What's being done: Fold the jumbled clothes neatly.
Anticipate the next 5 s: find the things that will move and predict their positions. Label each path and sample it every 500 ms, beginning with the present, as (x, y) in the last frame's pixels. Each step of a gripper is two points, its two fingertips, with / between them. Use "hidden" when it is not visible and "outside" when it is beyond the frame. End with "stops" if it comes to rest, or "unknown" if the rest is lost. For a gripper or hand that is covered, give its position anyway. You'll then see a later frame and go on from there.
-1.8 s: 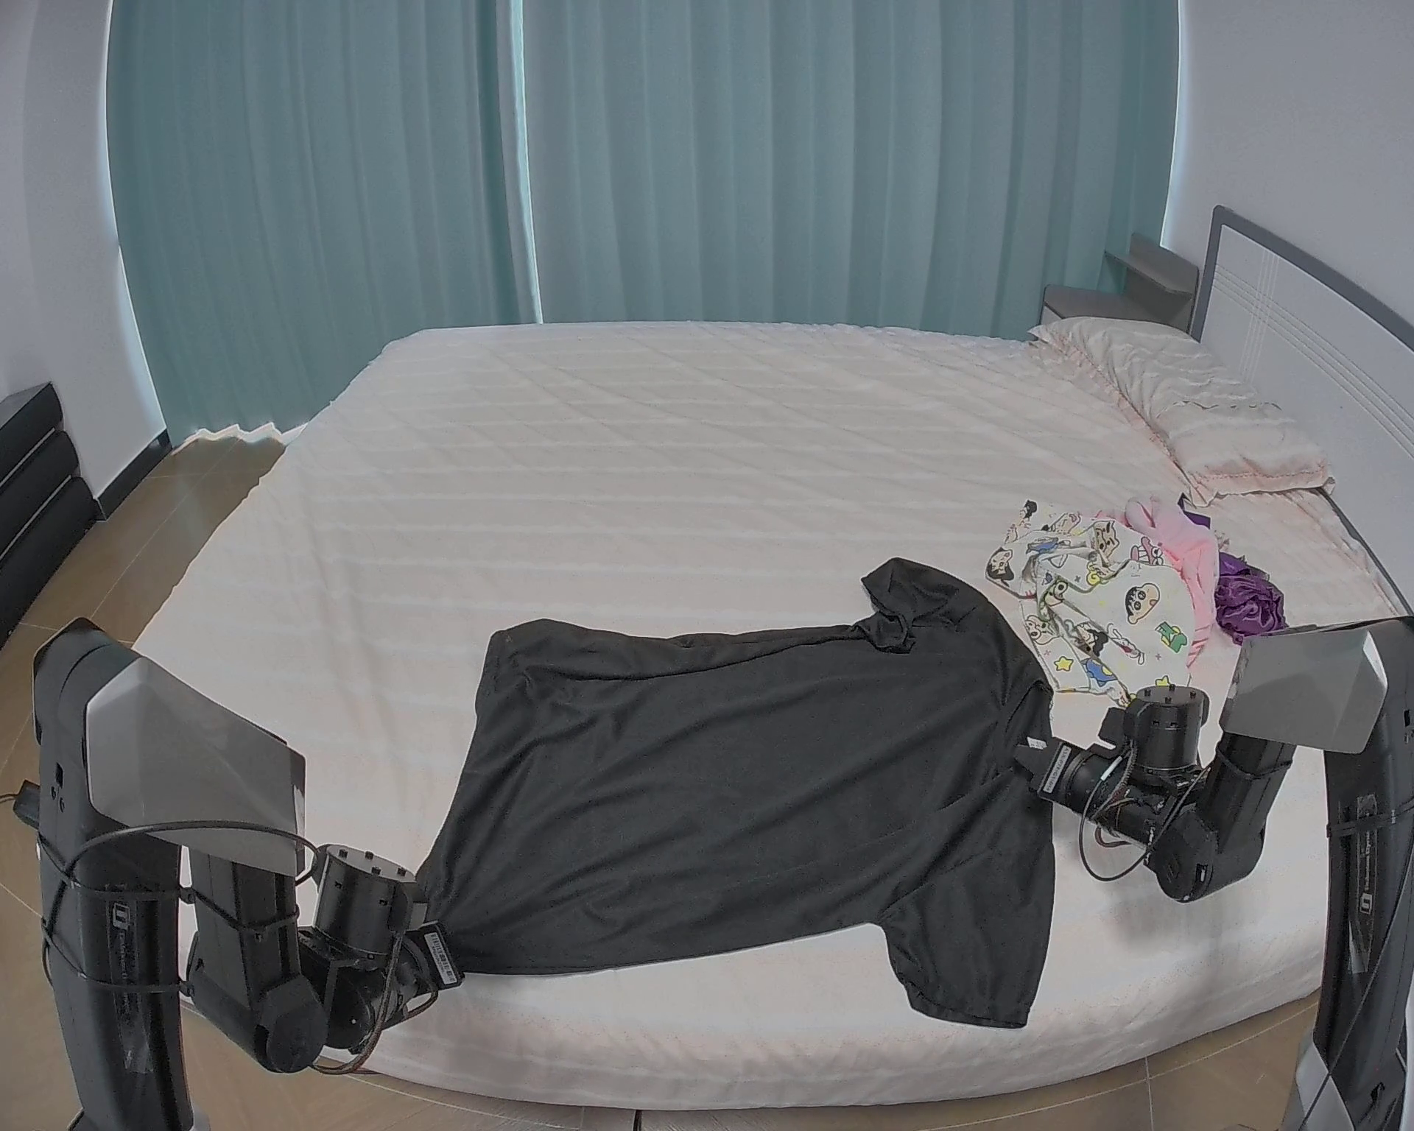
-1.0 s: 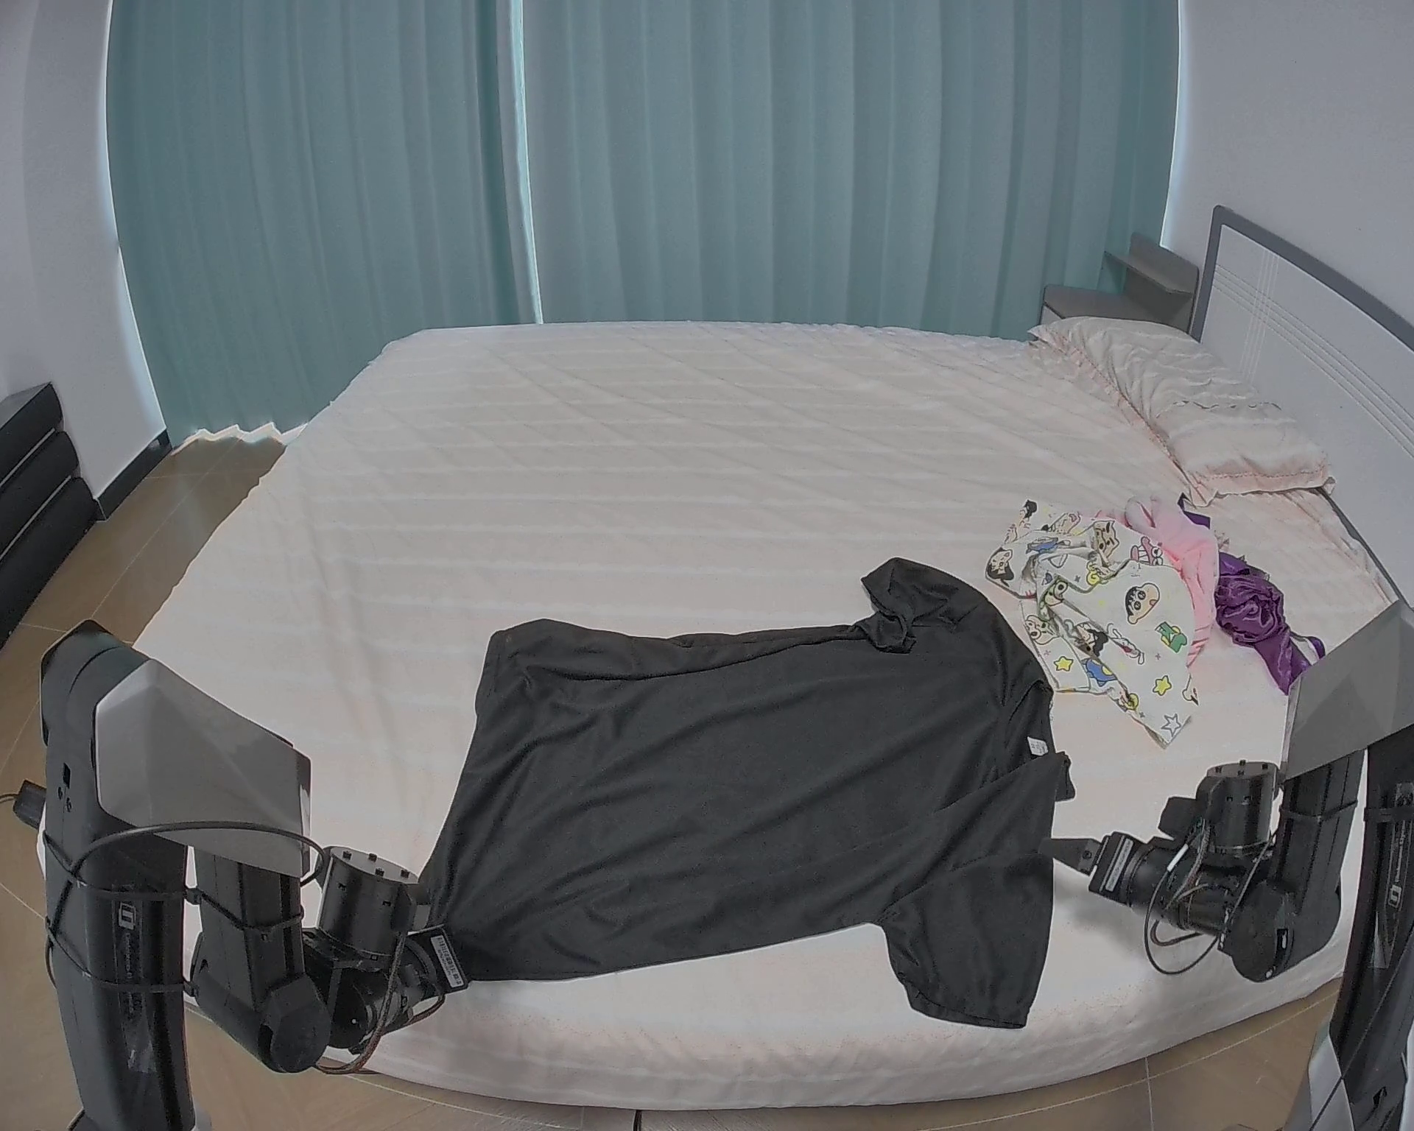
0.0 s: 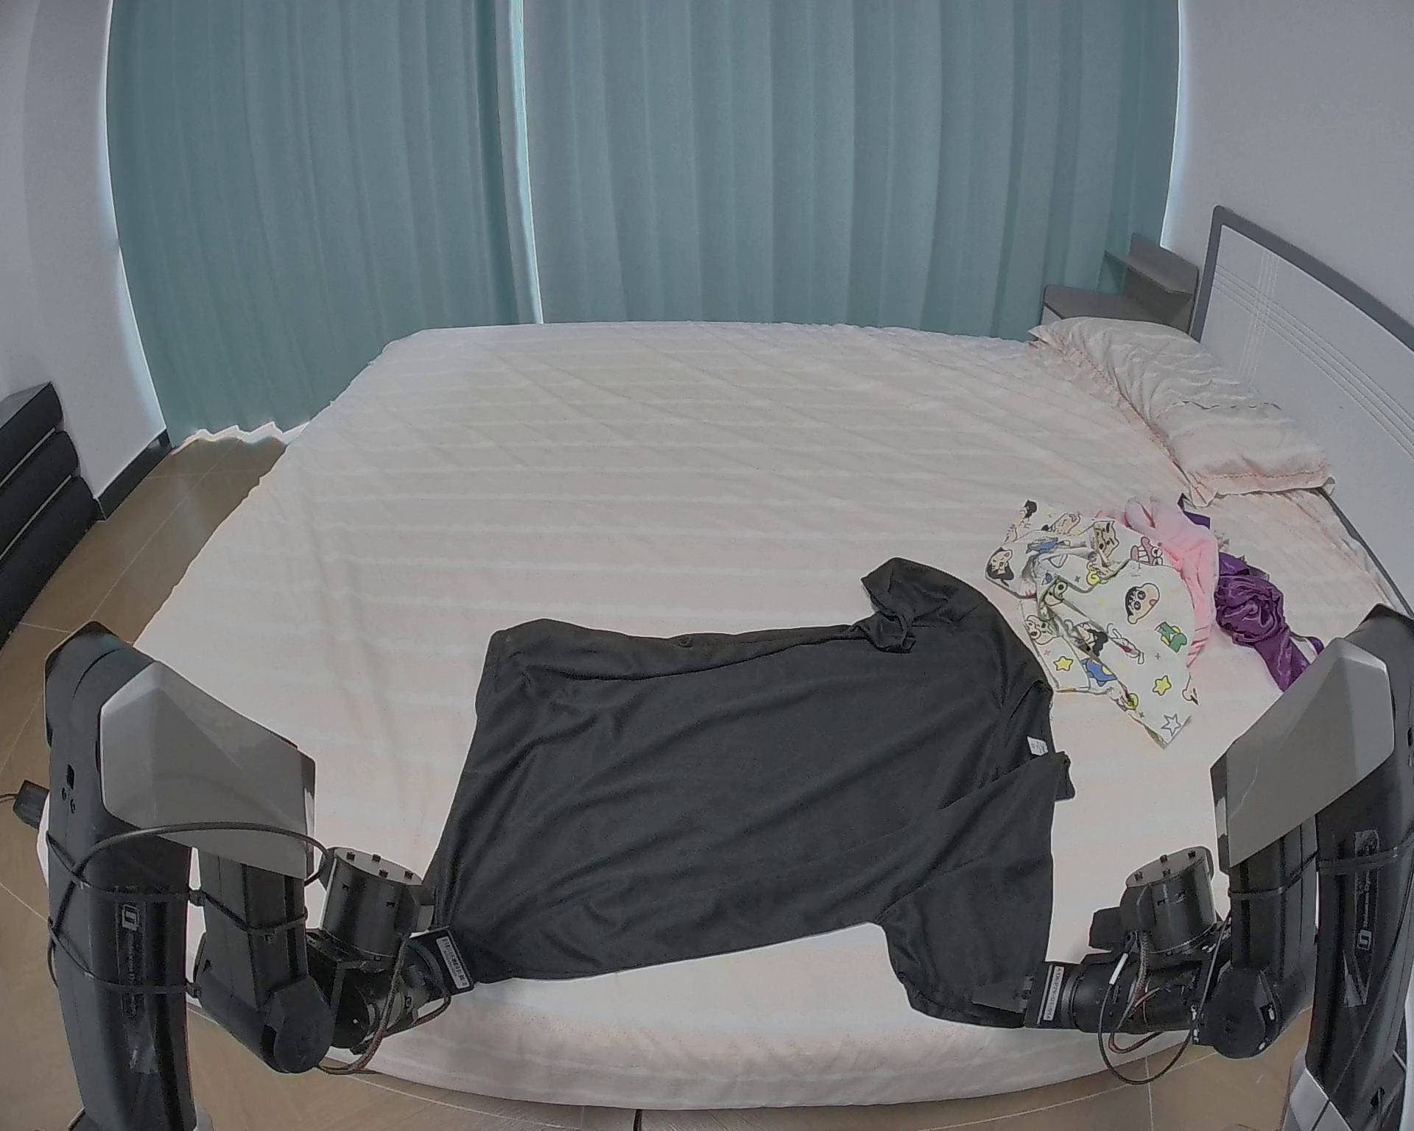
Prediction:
black T-shirt: (767, 791) (769, 795) (767, 813) (760, 831) (760, 831) (760, 831) (763, 862) (765, 893) (767, 909) stops
robot's left gripper: (437, 954)/(442, 953) (435, 958)/(441, 956) (425, 978)/(431, 977) (409, 1009)/(431, 1008) (374, 970)/(472, 959) (380, 892)/(466, 855) (386, 891)/(472, 854) (387, 887)/(472, 849) (389, 893)/(475, 855) (408, 803)/(488, 756) (426, 734)/(507, 701)
robot's right gripper: (978, 992)/(1036, 998) (1030, 1016)/(1034, 1016) (1095, 1021)/(1099, 1021) (1093, 1036)/(1122, 1032) (1082, 974)/(1154, 978) (1095, 846)/(1150, 880) (1101, 850)/(1155, 885) (1097, 862)/(1151, 895) (1096, 866)/(1150, 899) stops

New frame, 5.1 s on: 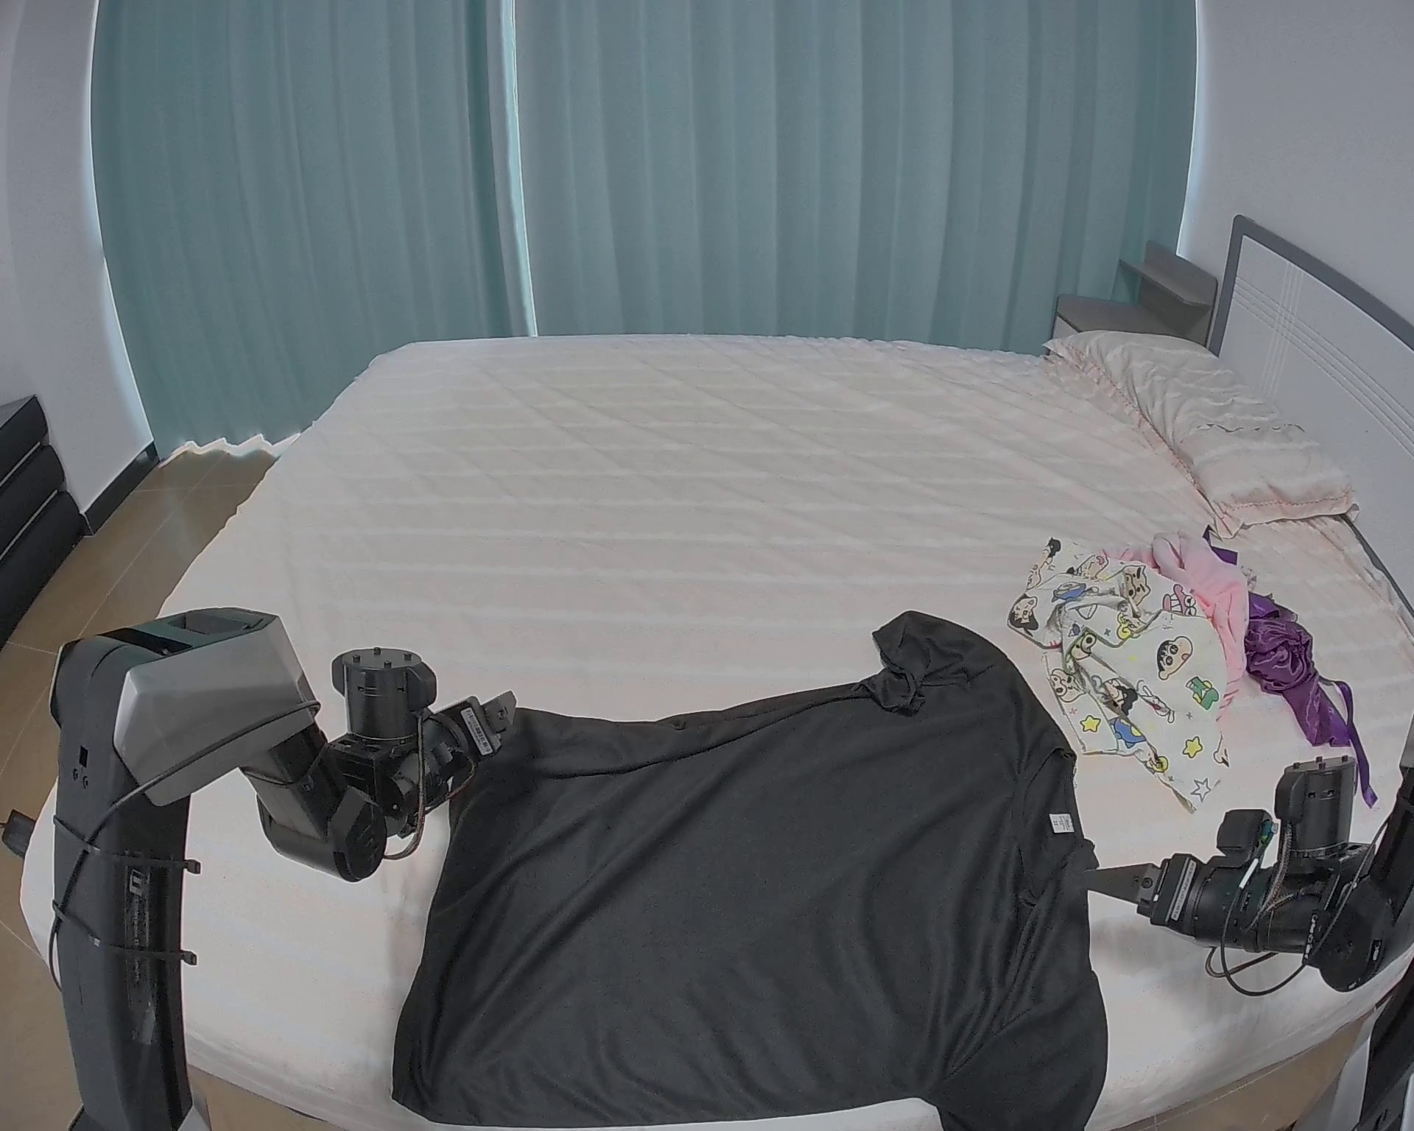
robot's left gripper: (428, 733)/(508, 701) (460, 736)/(516, 699) (465, 707)/(468, 704) (434, 668)/(437, 665) (431, 672)/(434, 668) (404, 706)/(457, 650) stops
robot's right gripper: (1085, 876)/(1141, 904) (1074, 888)/(1131, 913) (1057, 736)/(1120, 772) (969, 615)/(1027, 674) (884, 627)/(944, 690) (850, 644)/(915, 697) (868, 656)/(891, 674) (874, 612)/(878, 614) (848, 557)/(892, 584) (834, 524)/(902, 568) (811, 571)/(891, 599)

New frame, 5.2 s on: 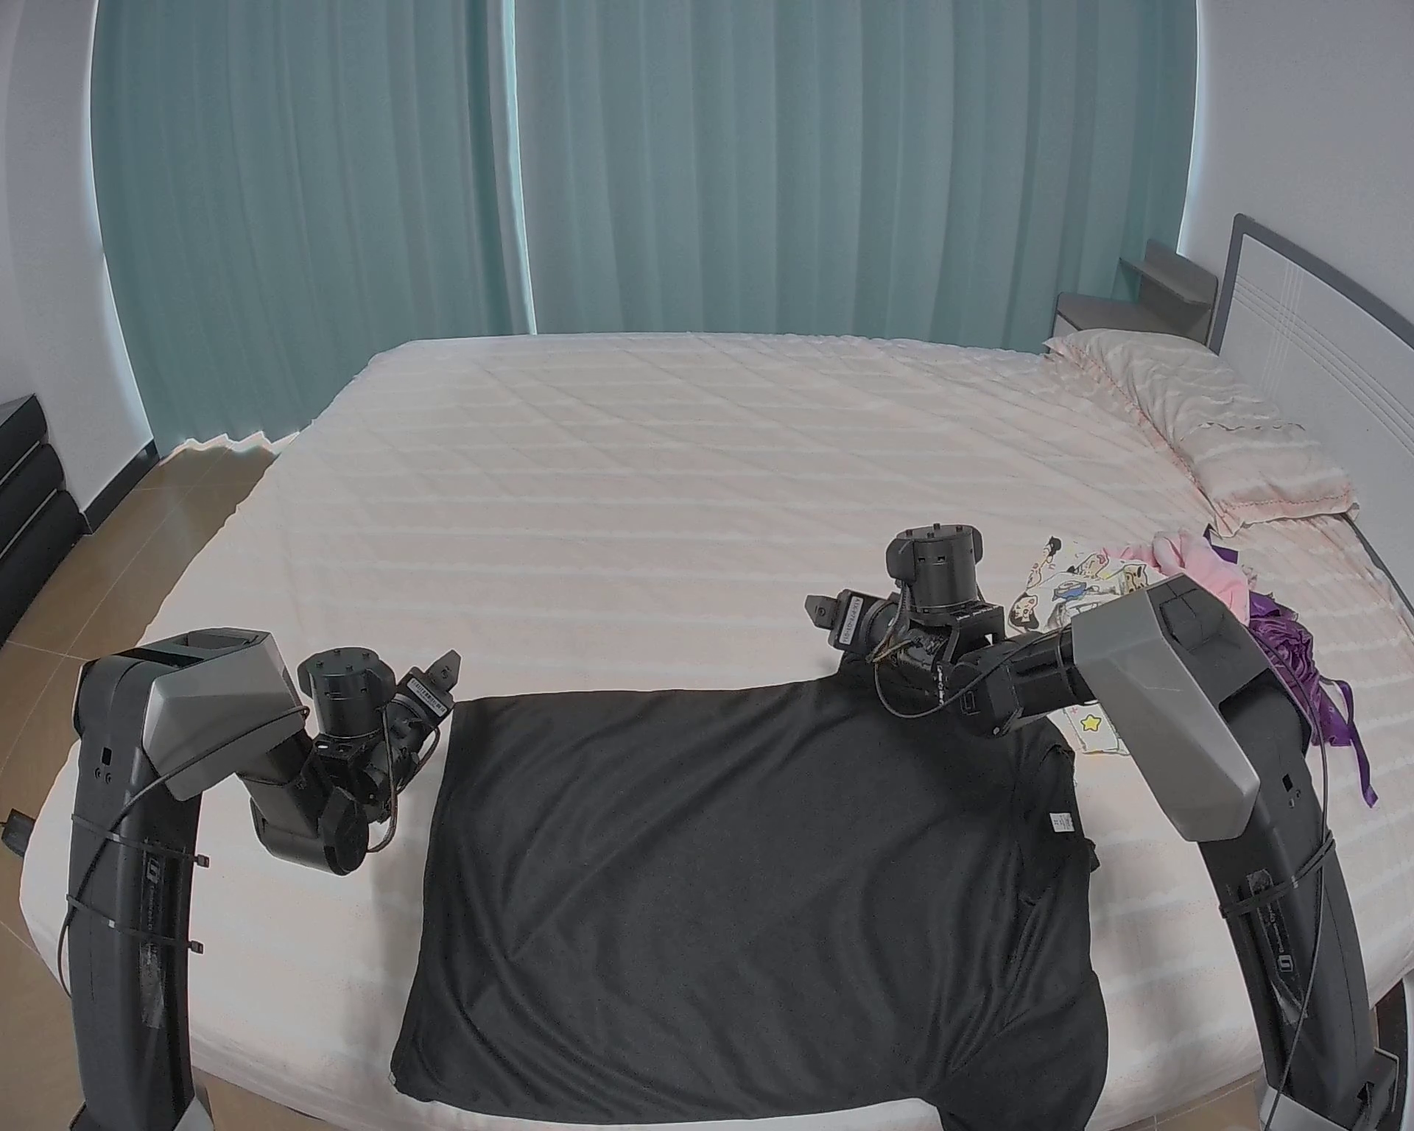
black T-shirt: (760, 892) (760, 892) (760, 892) (761, 893) (764, 894) (766, 894) (767, 895) (765, 876) (760, 822) (756, 786) (756, 780)
robot's left gripper: (400, 716)/(454, 659) (400, 719)/(454, 662) (401, 723)/(455, 666) (402, 733)/(456, 676) (404, 732)/(458, 675) (404, 732)/(459, 675) (404, 731)/(458, 675) (404, 727)/(460, 669) (410, 776)/(474, 721) (412, 919)/(484, 865) (407, 966)/(488, 923)
robot's right gripper: (814, 600)/(897, 621) (823, 586)/(904, 614) (921, 591)/(991, 626) (939, 636)/(1007, 665) (978, 656)/(983, 658) (1019, 636)/(1023, 638) (990, 621)/(1054, 656) (1016, 651)/(1082, 690) (1055, 718)/(1121, 761) (1079, 771)/(1136, 825) (1077, 805)/(1127, 861)

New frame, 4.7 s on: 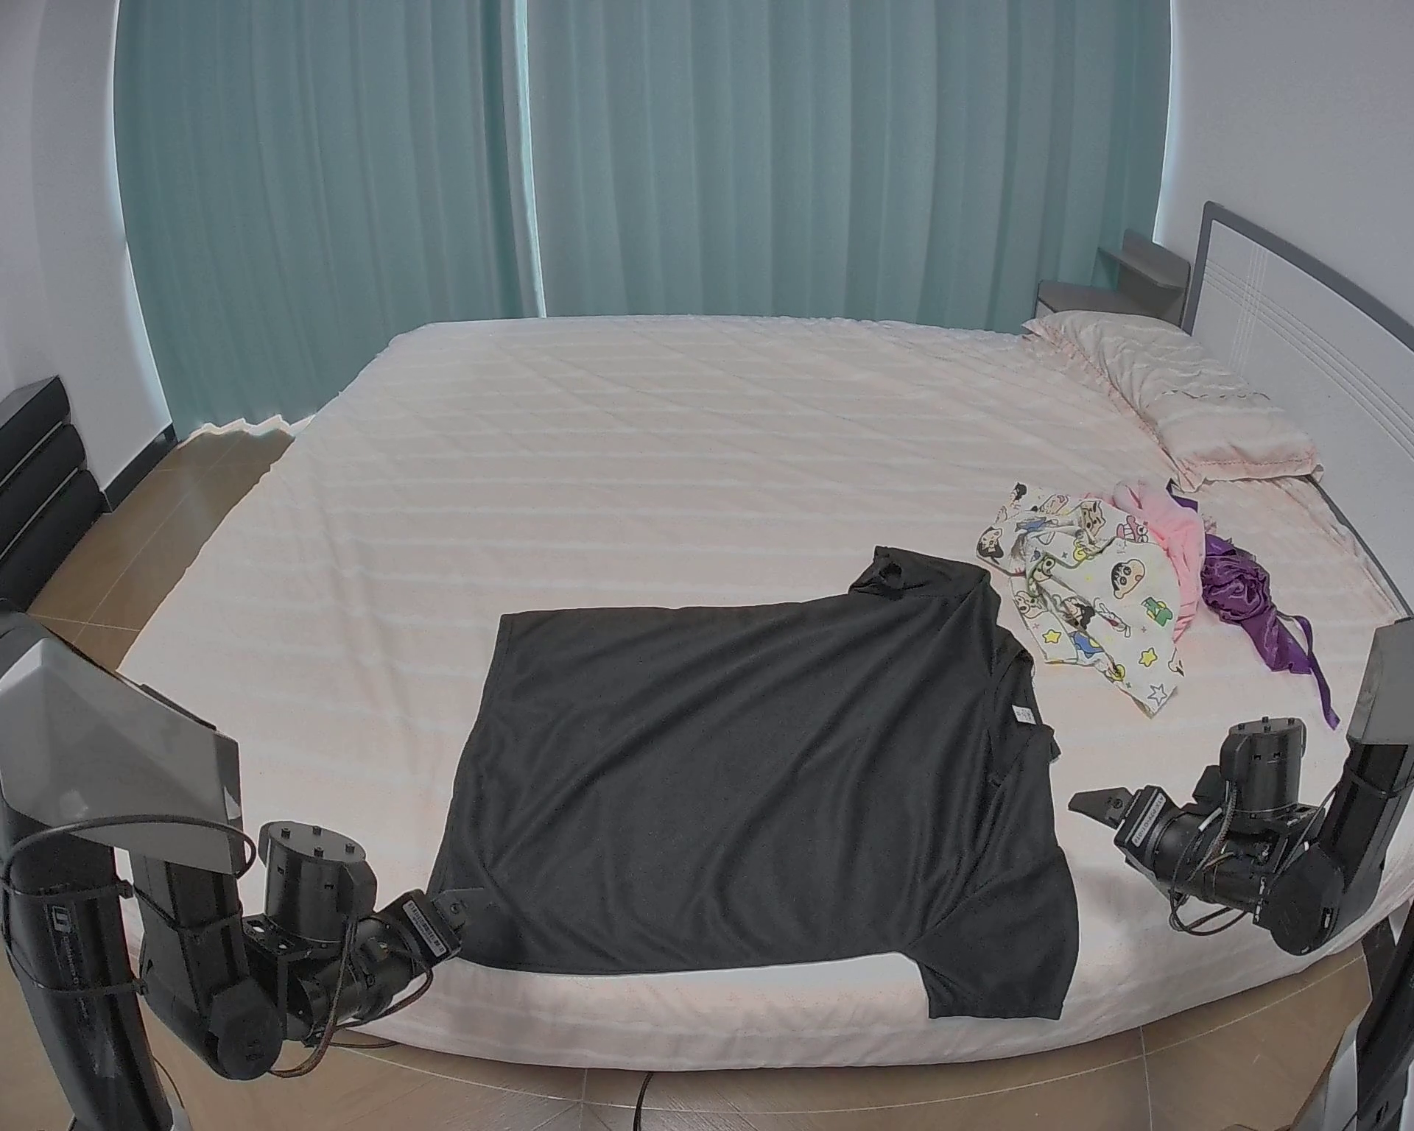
black T-shirt: (756, 780) (756, 780) (756, 780) (756, 776) (756, 774) (759, 773) (762, 773) (764, 773) (763, 763) (762, 754) (760, 751)
robot's left gripper: (408, 948)/(484, 897) (414, 965)/(494, 922) (445, 930)/(450, 927) (431, 913)/(435, 910) (422, 904)/(427, 901) (419, 903)/(423, 900) (421, 909)/(426, 907) (423, 913)/(428, 910) stops
robot's right gripper: (1076, 799)/(1130, 853) (1078, 803)/(1125, 858) (1068, 841)/(1117, 894) (1045, 839)/(1102, 878) (1015, 826)/(1078, 859) (1066, 855)/(1070, 857) (1090, 862)/(1095, 864) (1055, 803)/(1112, 837) (1063, 781)/(1068, 784) (1047, 709)/(1051, 712) (1053, 693)/(1107, 732)

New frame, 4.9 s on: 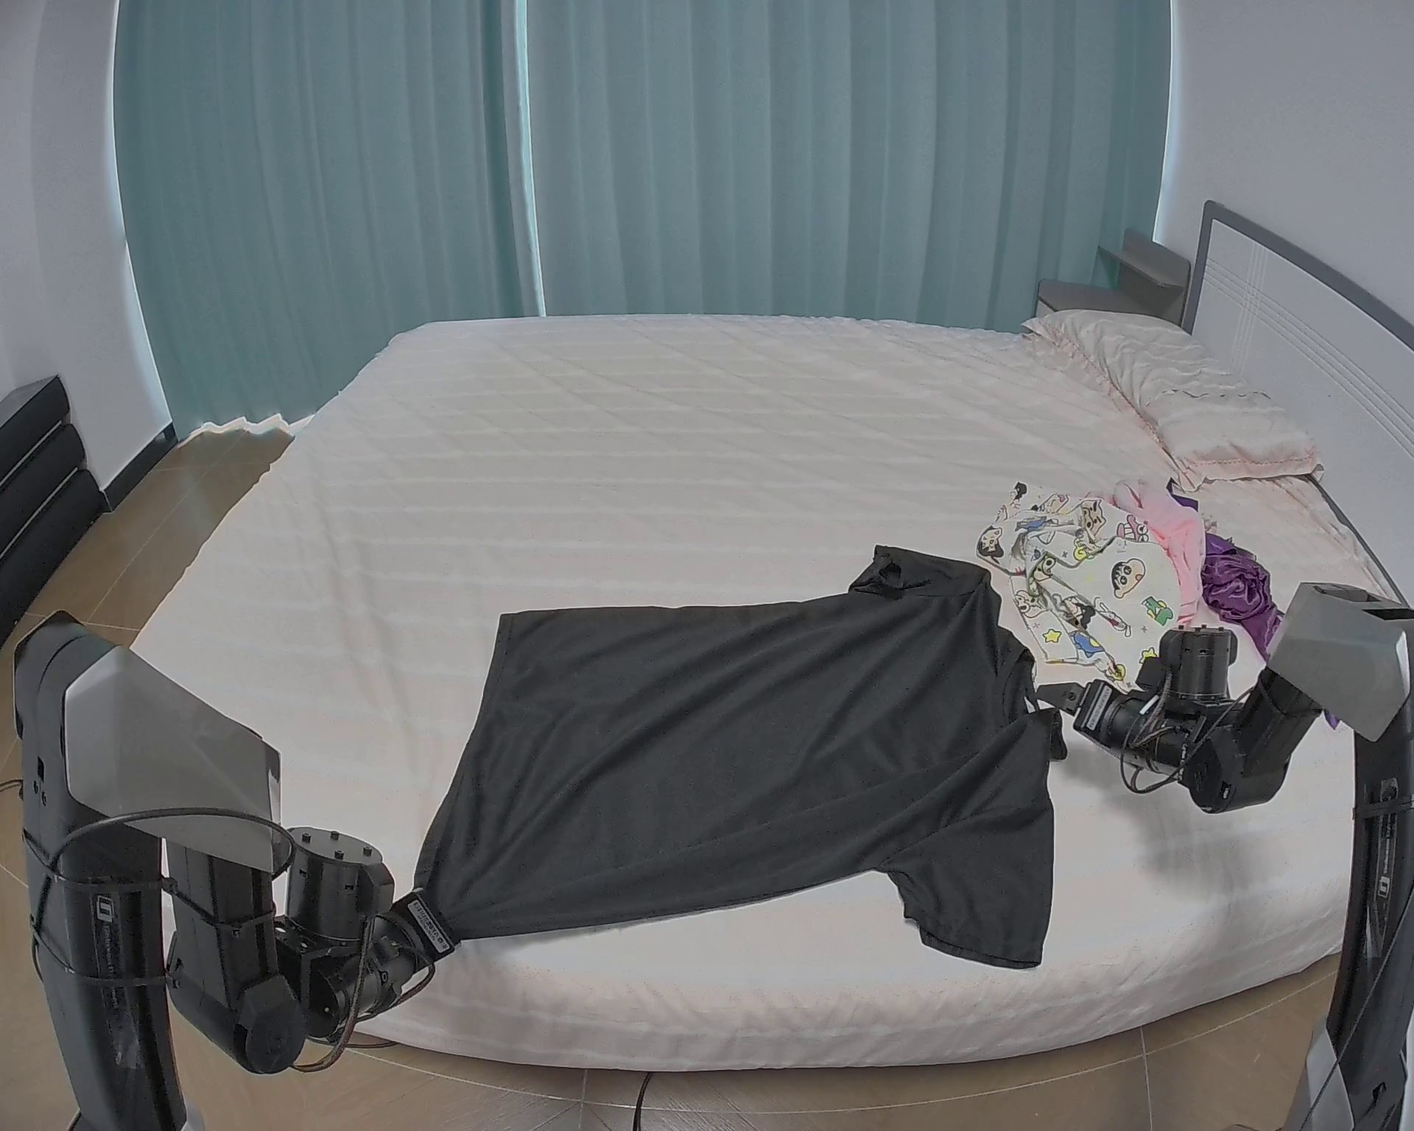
black T-shirt: (760, 751) (760, 752) (760, 753) (760, 753) (760, 753) (761, 756) (769, 772) (770, 788) (763, 804) (757, 820) (749, 839)
robot's left gripper: (428, 921)/(433, 918) (437, 922)/(442, 919) (444, 925)/(449, 922) (444, 926)/(449, 923) (444, 924)/(449, 921) (444, 924)/(449, 921) (438, 930)/(443, 927) (418, 932)/(423, 930) (400, 940)/(406, 938) (398, 996)/(405, 995) (392, 1033)/(398, 1033)
robot's right gripper: (1041, 691)/(1095, 728) (1055, 790)/(1109, 838) (1011, 905)/(1072, 944) (990, 927)/(1056, 962) (976, 925)/(1042, 956) (1040, 962)/(1044, 963) (1090, 989)/(1094, 990) (1112, 1006)/(1116, 1007) (1123, 1028)/(1127, 1028) (1128, 1044)/(1133, 1044) (1143, 1049)/(1147, 1049)

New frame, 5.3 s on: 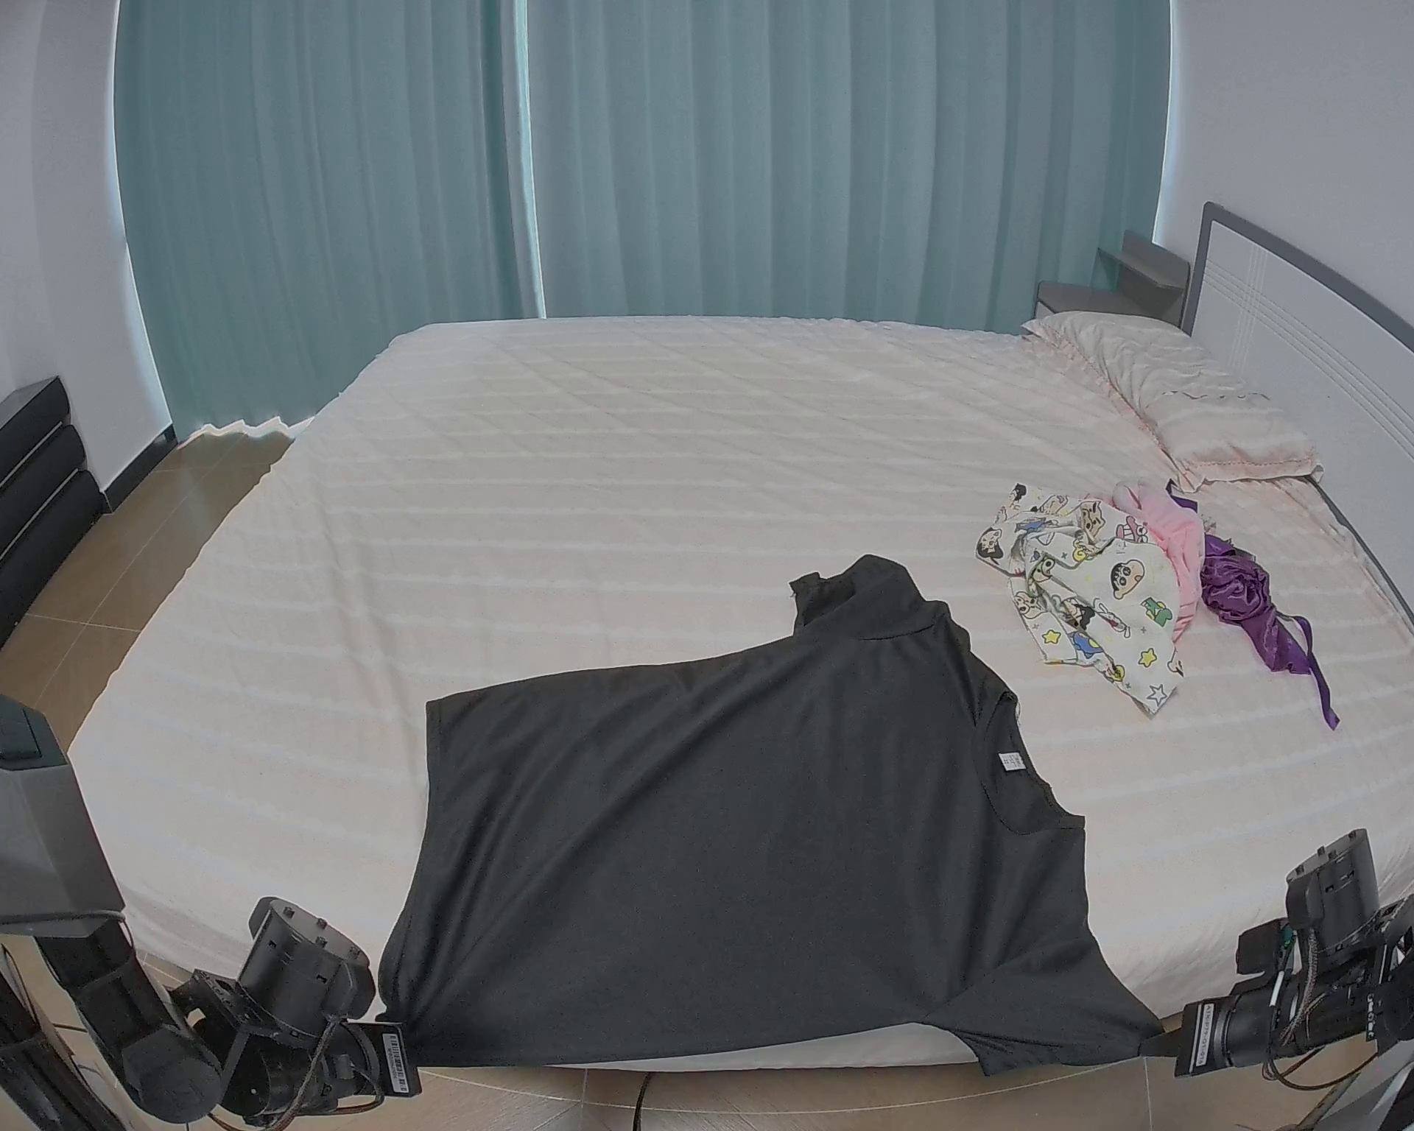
black T-shirt: (745, 851) (744, 836) (743, 812) (745, 797) (746, 791) (747, 788) stops
robot's left gripper: (385, 1045)/(392, 1046) (395, 990)/(401, 989) (395, 906)/(402, 904) (399, 878)/(405, 875) (395, 862)/(401, 860) (381, 897)/(387, 894) (391, 882)/(396, 879) (404, 869)/(410, 867) (414, 860)/(420, 858) (422, 848)/(427, 845) (393, 878)/(464, 821)
robot's right gripper: (1145, 1045)/(1149, 1044) (1137, 949)/(1141, 949) (1113, 827)/(1117, 828) (1096, 755)/(1100, 757) (1089, 731)/(1094, 732) (1075, 705)/(1080, 707) (1071, 702)/(1075, 704) (1058, 684)/(1063, 685) (1038, 678)/(1043, 679) (1018, 678)/(1026, 681) (972, 660)/(1038, 721)

